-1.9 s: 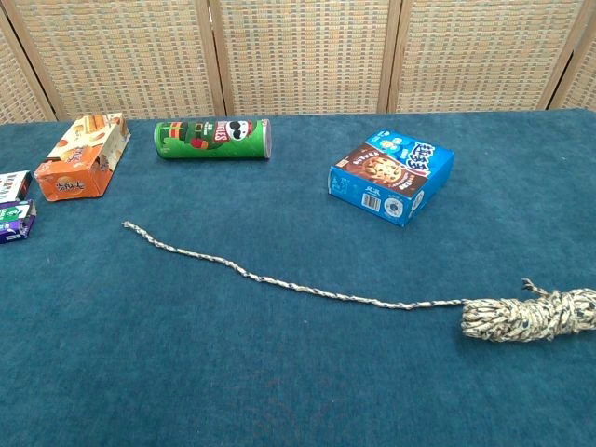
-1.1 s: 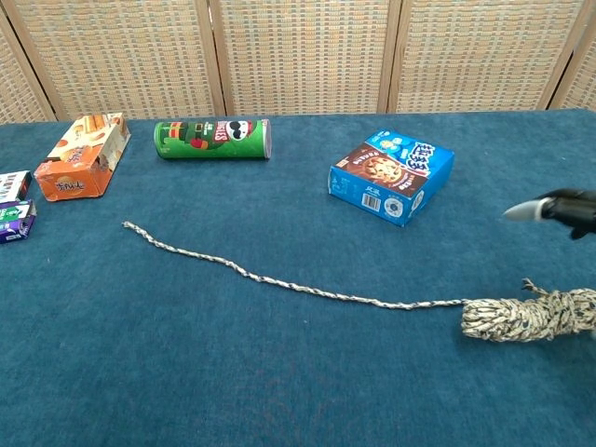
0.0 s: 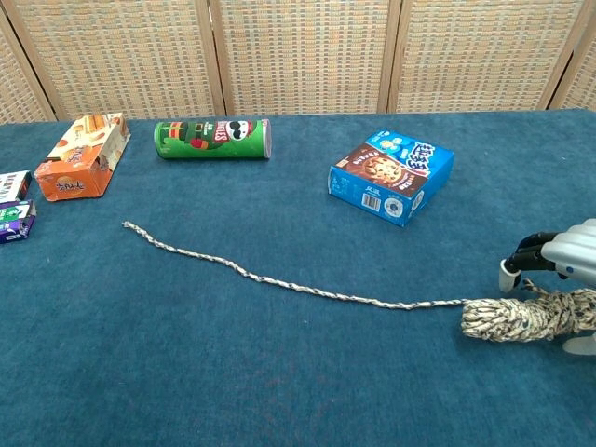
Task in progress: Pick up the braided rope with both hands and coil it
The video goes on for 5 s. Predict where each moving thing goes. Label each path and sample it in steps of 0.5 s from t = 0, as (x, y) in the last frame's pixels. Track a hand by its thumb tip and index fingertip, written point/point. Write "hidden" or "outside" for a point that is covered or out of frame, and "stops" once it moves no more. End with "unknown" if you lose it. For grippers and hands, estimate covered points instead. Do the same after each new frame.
braided rope bundle: (508, 315) (507, 312) (496, 284) (490, 266) (491, 261) (488, 259) (487, 258) (487, 255) (487, 253) (487, 251) (489, 249)
left robot hand: outside outside outside (70, 221)/(110, 163) (133, 235)/(155, 207) (142, 244)/(159, 227) (151, 241)/(166, 231) (149, 242)/(164, 233) (145, 243)/(159, 235) (145, 243)/(159, 235) (143, 237)/(150, 236)
right robot hand: (565, 346)/(506, 289) (557, 334)/(529, 295) (543, 303)/(524, 264) (537, 284)/(524, 245) (538, 279)/(527, 241) (536, 277)/(524, 240) (535, 277)/(522, 238) (535, 274)/(523, 236) (534, 272)/(523, 234) stops

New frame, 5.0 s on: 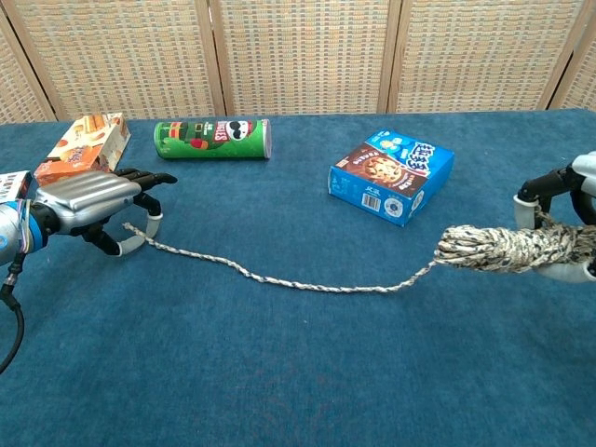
braided rope bundle: (489, 249) (489, 247) (482, 223) (437, 134) (372, 90) (300, 108) (271, 140) (254, 168) (230, 182) (221, 145) (242, 81)
left robot hand: (143, 237)/(150, 236) (137, 231)/(142, 229) (104, 192)/(110, 190) (68, 192)/(74, 189) (70, 191)/(76, 188) (106, 160)/(112, 157) (156, 52)/(166, 51) outside outside (162, 2)/(170, 0) (131, 88)/(137, 84)
right robot hand: (536, 268)/(526, 230) (537, 266)/(528, 228) (531, 248)/(523, 206) (472, 161)/(469, 113) (399, 108)/(399, 64) (321, 120)/(319, 85) (288, 155)/(284, 124) (270, 186)/(262, 156) (249, 204)/(239, 169) (243, 169)/(240, 131) (260, 105)/(267, 69)

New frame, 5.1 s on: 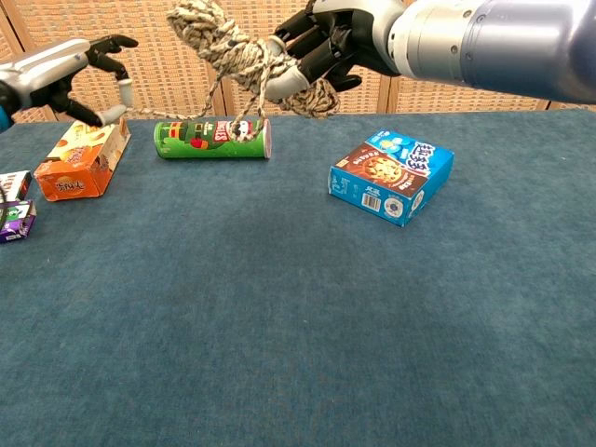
braided rope bundle: (248, 67) (282, 53) (303, 50) (306, 66) (283, 96) (260, 128) (228, 128) (224, 85) (241, 55) (253, 45) (260, 49)
left robot hand: (124, 109)/(128, 105) (96, 158)/(101, 155) (94, 183)/(101, 181) (111, 193)/(117, 192) (178, 119)/(185, 117) (251, 3)/(259, 0) (241, 1)/(250, 0) (187, 62)/(196, 53) (157, 107)/(161, 102) (135, 129)/(140, 125) (128, 131)/(133, 114)
right robot hand: (264, 91)/(273, 56) (292, 74)/(308, 43) (308, 67)/(326, 38) (316, 83)/(332, 53) (294, 116)/(303, 83) (271, 151)/(273, 117) (243, 151)/(246, 115) (237, 110)/(250, 74) (250, 78)/(268, 44) (262, 65)/(282, 31) (270, 66)/(288, 33)

